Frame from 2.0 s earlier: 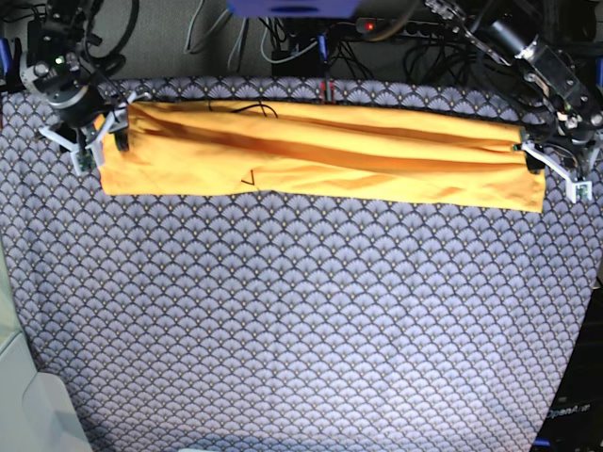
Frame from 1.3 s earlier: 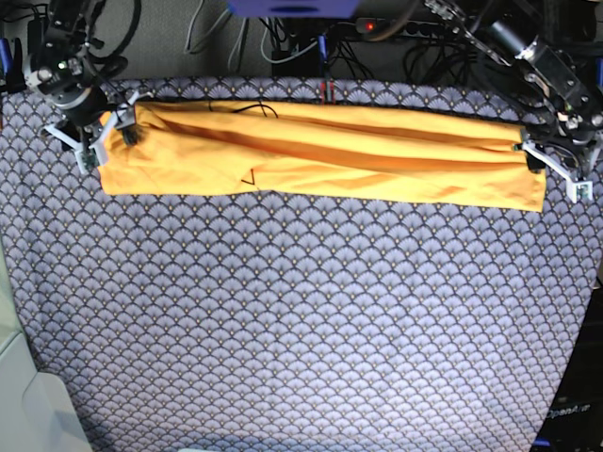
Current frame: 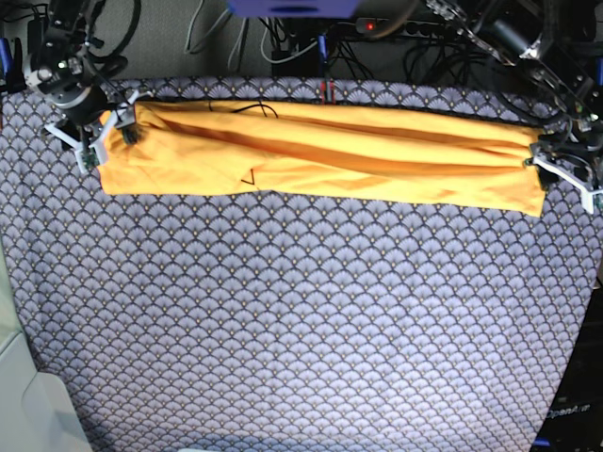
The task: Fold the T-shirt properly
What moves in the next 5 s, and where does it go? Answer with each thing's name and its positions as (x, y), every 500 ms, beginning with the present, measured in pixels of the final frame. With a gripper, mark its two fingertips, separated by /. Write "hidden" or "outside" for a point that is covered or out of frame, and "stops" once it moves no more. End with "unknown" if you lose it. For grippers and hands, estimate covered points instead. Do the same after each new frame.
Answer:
yellow T-shirt: (319, 154) (318, 153) (318, 153) (316, 153) (314, 152) (293, 150) (274, 151) (266, 151) (264, 150) stops
robot's left gripper: (574, 181)/(543, 187) (546, 178)/(517, 185) (542, 176)/(515, 184) (530, 175)/(527, 176) (521, 194)/(518, 195) (452, 187)/(449, 187) (344, 185)/(341, 183) (308, 174)/(305, 172) (292, 170)/(289, 168) (283, 171)/(272, 162) (316, 199)/(303, 191)

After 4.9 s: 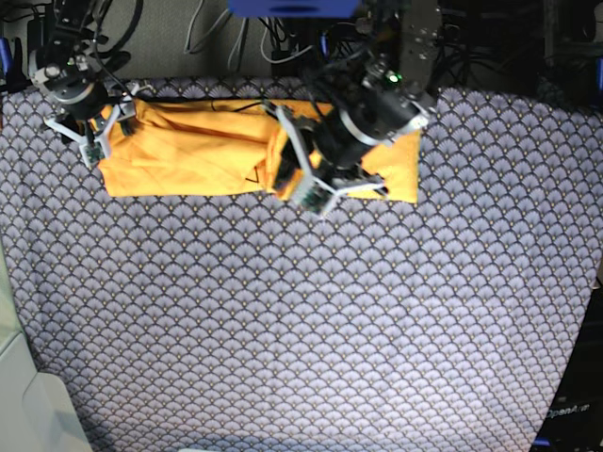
yellow T-shirt: (261, 150) (261, 149) (260, 149) (260, 149) (260, 149) (260, 149) (260, 149) (260, 149) (261, 149) (267, 149) (276, 149)
robot's left gripper: (287, 192)/(275, 184) (364, 169)/(353, 163) (363, 192)/(351, 187) (435, 193)/(392, 183) (426, 178)/(385, 168) (425, 178)/(385, 168) (425, 179)/(385, 169) (426, 184)/(385, 173) (426, 190)/(385, 180) (426, 191)/(386, 180) (440, 199)/(399, 191)
robot's right gripper: (131, 131)/(104, 141) (118, 133)/(91, 142) (90, 155)/(61, 163) (87, 166)/(54, 174) (110, 163)/(78, 168) (109, 160)/(78, 165) (117, 154)/(86, 157) (129, 155)/(100, 159) (118, 158)/(116, 158) (125, 168)/(122, 169) (170, 148)/(167, 149)

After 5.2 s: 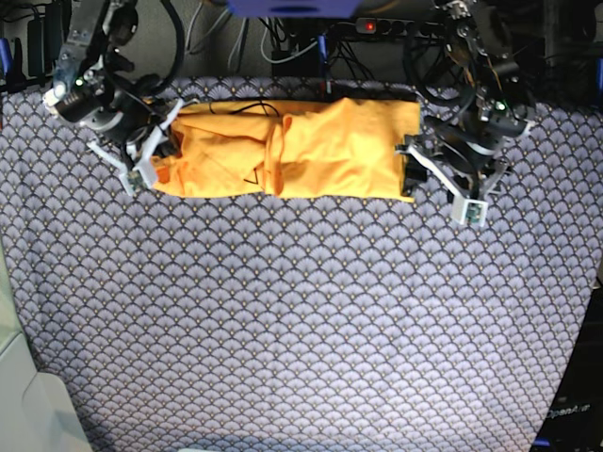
yellow T-shirt: (280, 149) (269, 150) (263, 150) stops
robot's left gripper: (442, 200)/(401, 192) (442, 199)/(401, 191) (442, 198)/(401, 190) (447, 198)/(406, 190) (449, 198)/(408, 190) stops
robot's right gripper: (176, 150)/(173, 151) (143, 165)/(140, 166) (121, 157)/(91, 165) (125, 163)/(95, 171) (128, 148)/(101, 153) (132, 167)/(108, 171) (123, 163)/(100, 165) (148, 164)/(127, 167) (135, 158)/(115, 159) (140, 153)/(122, 155) (151, 150)/(133, 158)

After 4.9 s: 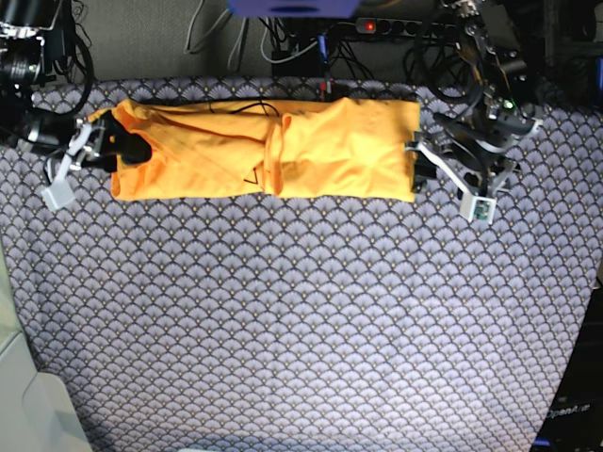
yellow T-shirt: (263, 150) (262, 150) (261, 150) (260, 150) (259, 150) (261, 150) (263, 150) (266, 149) (268, 149) (271, 149) (284, 149)
robot's right gripper: (147, 159)/(128, 166) (141, 158)/(122, 166) (129, 160)/(110, 164) (120, 166)/(101, 169) (123, 156)/(102, 158) (138, 145)/(120, 147) (152, 139)/(133, 145) (158, 136)/(139, 142) (161, 137)/(143, 142) (156, 146)/(151, 147) (185, 156)/(181, 158)

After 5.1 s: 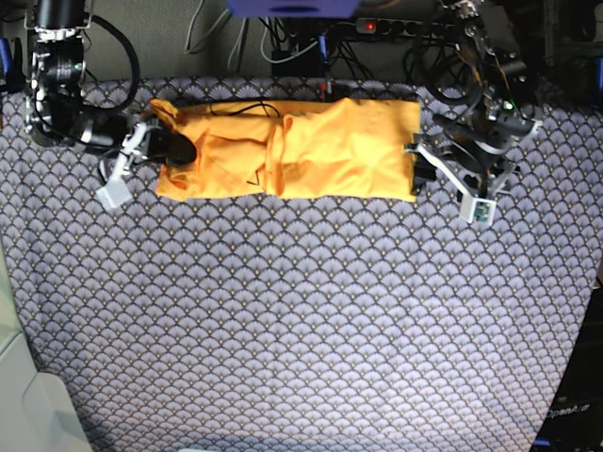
yellow T-shirt: (287, 149) (304, 151) (311, 150) stops
robot's left gripper: (452, 200)/(411, 191) (461, 210)/(420, 203) (493, 209)/(452, 205) (500, 194)/(461, 191) (500, 211)/(461, 209) stops
robot's right gripper: (194, 158)/(189, 160) (253, 167)/(248, 171) (308, 168)/(304, 173) (312, 178)/(307, 183) (293, 175)/(288, 180) (279, 194)/(271, 197) (296, 168)/(273, 169) (307, 167)/(281, 164) (291, 167)/(264, 163) (293, 158)/(266, 155) (275, 163)/(270, 163)

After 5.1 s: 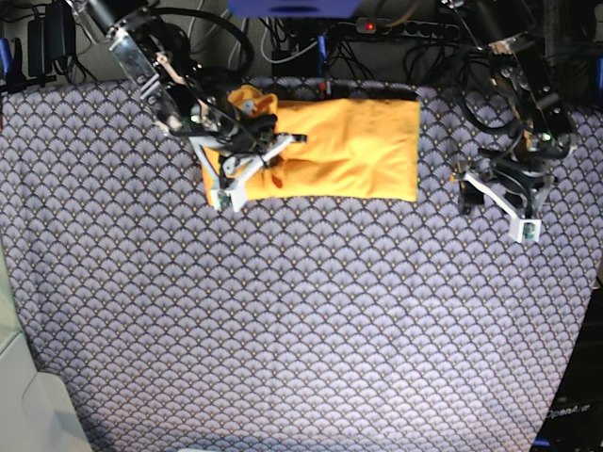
yellow T-shirt: (310, 148) (322, 150) (333, 152) (336, 153) (339, 152) (342, 151) stops
robot's left gripper: (498, 212)/(461, 211) (499, 212)/(461, 211) (514, 207)/(476, 207) (544, 202)/(507, 199) (547, 194)/(511, 190) (546, 194)/(510, 191) (546, 194)/(510, 191) (546, 194)/(510, 191) (548, 193)/(511, 189) (547, 190)/(511, 186) (544, 182)/(508, 177)
robot's right gripper: (275, 160)/(271, 160) (304, 169)/(300, 170) (365, 168)/(360, 169) (384, 165)/(380, 166) (395, 170)/(391, 171) (410, 151)/(406, 152) (417, 152)/(413, 153) (443, 168)/(415, 180) (386, 179)/(385, 179) (357, 151)/(356, 152) (350, 151)/(349, 152)

